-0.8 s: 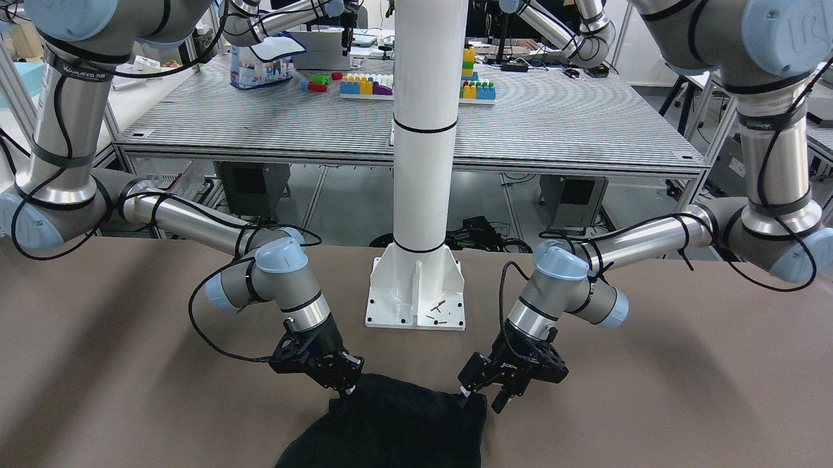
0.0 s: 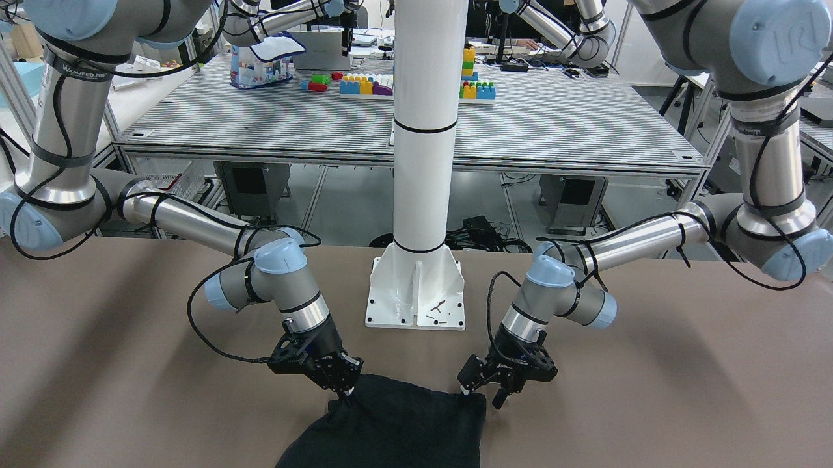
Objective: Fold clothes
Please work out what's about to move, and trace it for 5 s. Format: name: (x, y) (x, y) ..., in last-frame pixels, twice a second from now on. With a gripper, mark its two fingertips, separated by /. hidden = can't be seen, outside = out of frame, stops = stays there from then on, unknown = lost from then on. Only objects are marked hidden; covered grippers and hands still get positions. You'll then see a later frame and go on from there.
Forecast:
black garment: (393, 432) (392, 432) (390, 430) (388, 412) (380, 421) (371, 433) (355, 450) (333, 460) (319, 461) stops
left gripper: (345, 395)/(351, 390) (345, 395)/(351, 390) (345, 391)/(352, 386) (349, 354)/(355, 349) (328, 378)/(335, 373) (306, 408)/(313, 403) (288, 448)/(297, 444) outside outside outside outside
right gripper: (463, 394)/(496, 407) (466, 392)/(485, 400) (469, 387)/(475, 391) (471, 354)/(476, 358) (463, 374)/(469, 377) (454, 398)/(462, 402) (439, 443)/(447, 445) outside outside outside outside

